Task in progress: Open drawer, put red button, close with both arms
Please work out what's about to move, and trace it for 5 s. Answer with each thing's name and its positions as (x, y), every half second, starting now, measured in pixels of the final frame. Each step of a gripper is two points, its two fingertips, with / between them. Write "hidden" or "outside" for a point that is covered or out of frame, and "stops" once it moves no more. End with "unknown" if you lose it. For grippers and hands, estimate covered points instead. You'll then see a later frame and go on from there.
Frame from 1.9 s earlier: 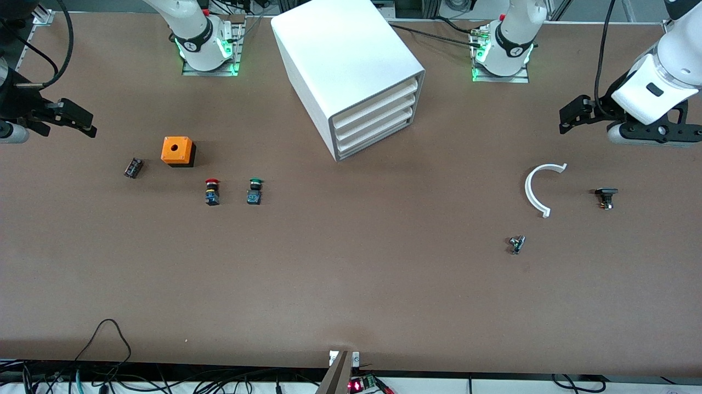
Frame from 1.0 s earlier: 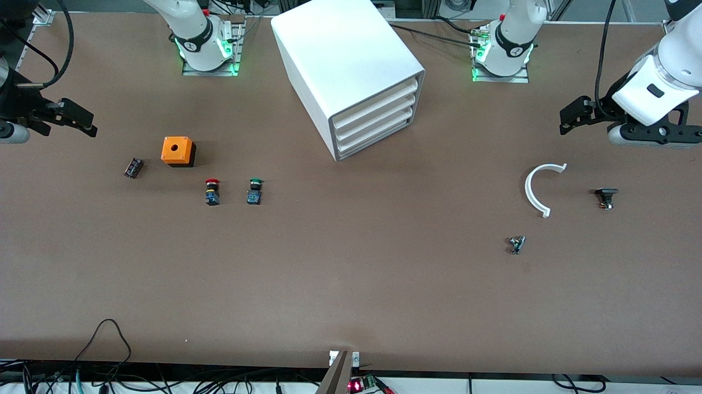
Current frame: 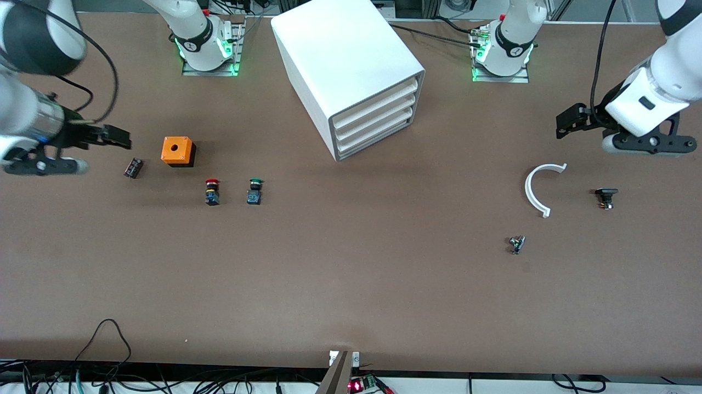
red push button: (212, 192) (212, 192) (212, 192) (212, 192) (213, 191) (216, 190) (218, 191) (223, 193) (230, 195) (296, 182) (336, 167)
white drawer: (354, 83) (354, 83) (354, 83) (354, 83) (357, 88) (369, 107) (386, 132) stops
robot's left gripper: (559, 134)/(602, 136) (511, 143)/(545, 147) (431, 132)/(450, 137) (389, 121)/(404, 127) (383, 108)/(394, 113) (399, 134)/(403, 136) (418, 161)/(426, 164) (482, 178)/(499, 187) (562, 147)/(595, 159) (595, 130)/(640, 137) (592, 134)/(636, 139)
robot's right gripper: (87, 145)/(126, 145) (130, 172)/(165, 170) (167, 192)/(198, 190) (178, 195)/(208, 193) (186, 200)/(215, 197) (196, 197)/(224, 194) (206, 197)/(218, 196) (210, 205)/(220, 203) (222, 211)/(234, 206) (291, 190)/(302, 181) (348, 175)/(353, 164)

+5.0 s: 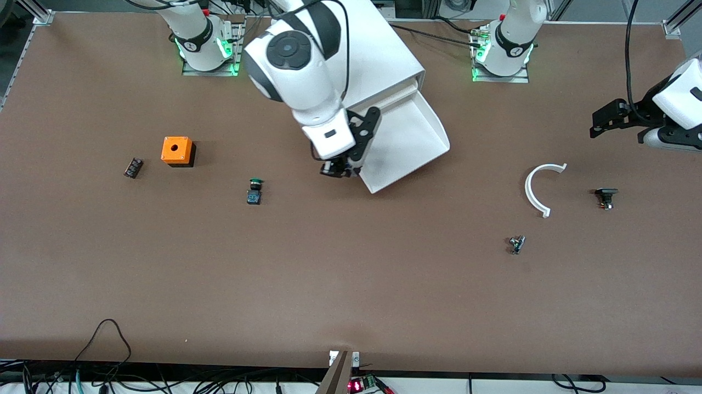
red push button: (335, 167) (377, 144) (379, 140) (381, 140) (383, 139) (383, 139) (381, 136) (373, 124) hidden hidden hidden
white drawer: (386, 132) (386, 132) (386, 132) (386, 132) (386, 132) (386, 132) (384, 129) (372, 112) (364, 99) (356, 86) (354, 83)
robot's left gripper: (592, 134)/(636, 139) (592, 136)/(636, 141) (592, 139)/(636, 144) (591, 147)/(634, 152) (580, 158)/(622, 163) (481, 199)/(514, 192) (419, 193)/(447, 184) (386, 156)/(415, 152) (373, 130)/(401, 130) (401, 162)/(430, 157) (497, 183)/(533, 184)
robot's right gripper: (347, 176)/(352, 165) (383, 153)/(383, 142) (385, 147)/(382, 137) (388, 145)/(384, 135) (396, 150)/(391, 124) (317, 182)/(342, 158) (217, 188)/(255, 193) (109, 177)/(148, 189) (50, 169)/(92, 173) (62, 145)/(102, 146) (66, 138)/(105, 139)

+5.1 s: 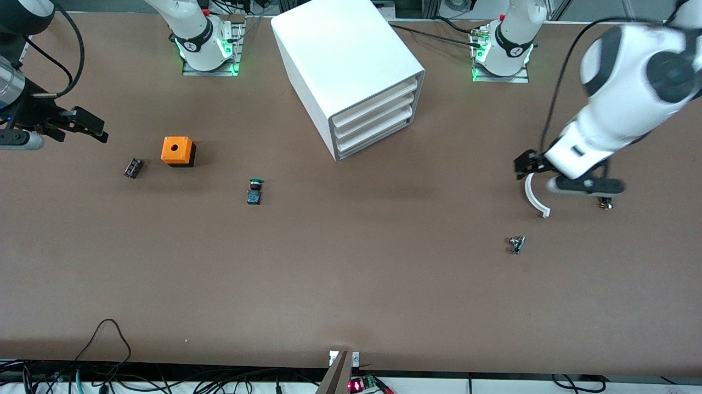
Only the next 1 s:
robot's left gripper: (522, 175)/(560, 177) (571, 130)/(614, 135) (578, 124)/(623, 131)

